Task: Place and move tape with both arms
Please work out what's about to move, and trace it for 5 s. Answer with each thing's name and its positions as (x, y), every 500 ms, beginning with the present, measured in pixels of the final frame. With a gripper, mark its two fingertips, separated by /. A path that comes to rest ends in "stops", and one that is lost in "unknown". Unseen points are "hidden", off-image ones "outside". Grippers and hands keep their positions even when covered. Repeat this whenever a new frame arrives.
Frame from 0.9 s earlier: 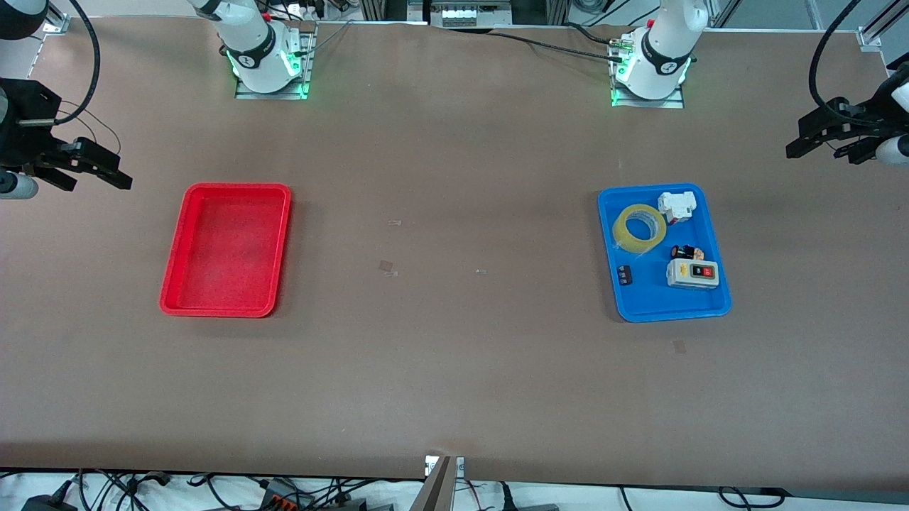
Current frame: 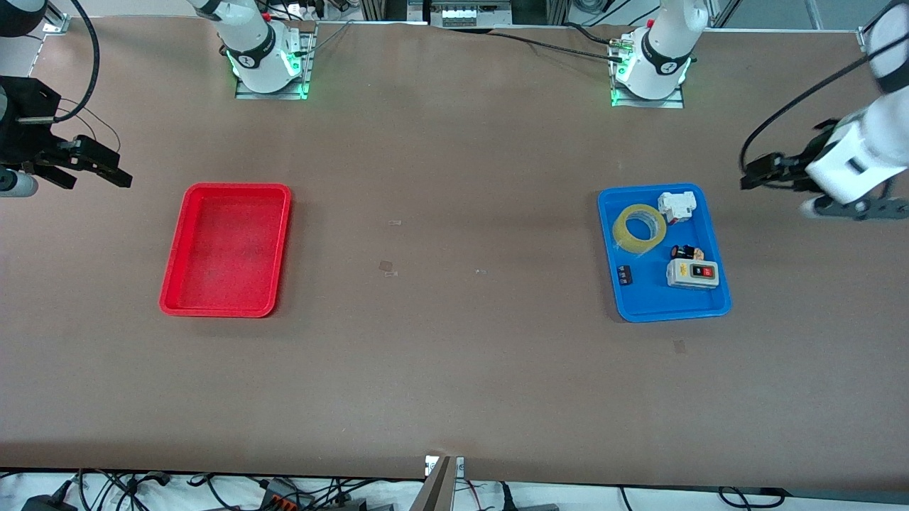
yellow tape roll: (639, 229) (639, 229) (639, 229) (638, 227) (628, 237) (493, 248) (444, 241) stops
robot's left gripper: (747, 183)/(799, 185) (674, 214)/(715, 219) (648, 218)/(685, 223) (657, 223)/(665, 224) (644, 235)/(653, 234) (507, 241)/(514, 238) (447, 235)/(464, 226) (519, 252)/(556, 233) (627, 228)/(673, 217) (728, 164)/(780, 165) (780, 163)/(842, 174)
robot's right gripper: (65, 179)/(120, 179) (72, 175)/(127, 175) (73, 174)/(128, 174) (74, 173)/(128, 173) (73, 173)/(128, 173) (78, 173)/(132, 172) (76, 173)/(130, 173) (85, 181)/(138, 180) (213, 218)/(257, 207) (361, 232)/(401, 226) (400, 239)/(436, 236)

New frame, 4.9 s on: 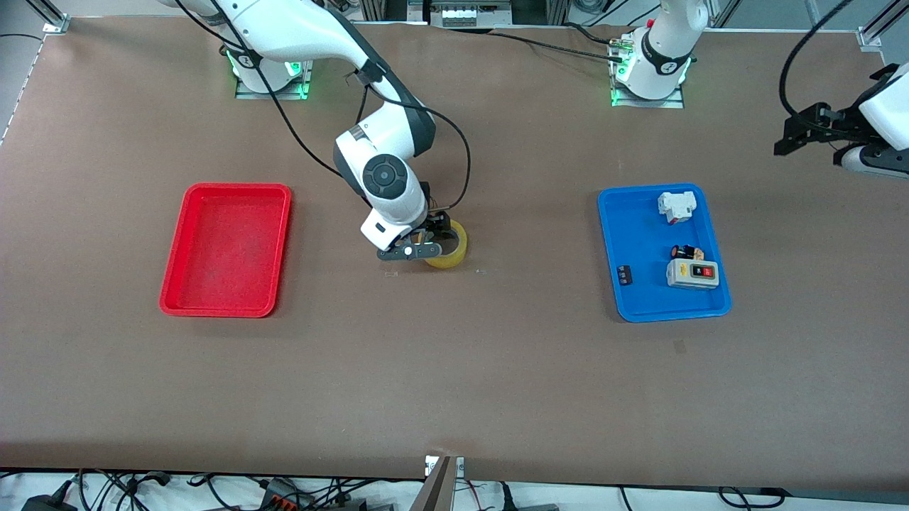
yellow tape roll: (442, 243) (442, 243) (436, 257) (327, 252) (234, 246) stops
robot's left gripper: (782, 145)/(842, 155) (787, 172)/(851, 183) (781, 173)/(843, 183) (782, 175)/(844, 185) (785, 176)/(848, 185) (781, 168)/(841, 176) (779, 172)/(839, 179) (778, 172)/(838, 179) (772, 176)/(830, 183) stops
robot's right gripper: (399, 235)/(436, 232) (405, 248)/(436, 247) (409, 255)/(418, 255) (259, 259)/(269, 260) (203, 242)/(213, 243) (204, 244)/(213, 245) (171, 233)/(209, 235) (80, 204)/(132, 206) (56, 209)/(113, 210) (66, 207)/(121, 208) (67, 174)/(122, 175)

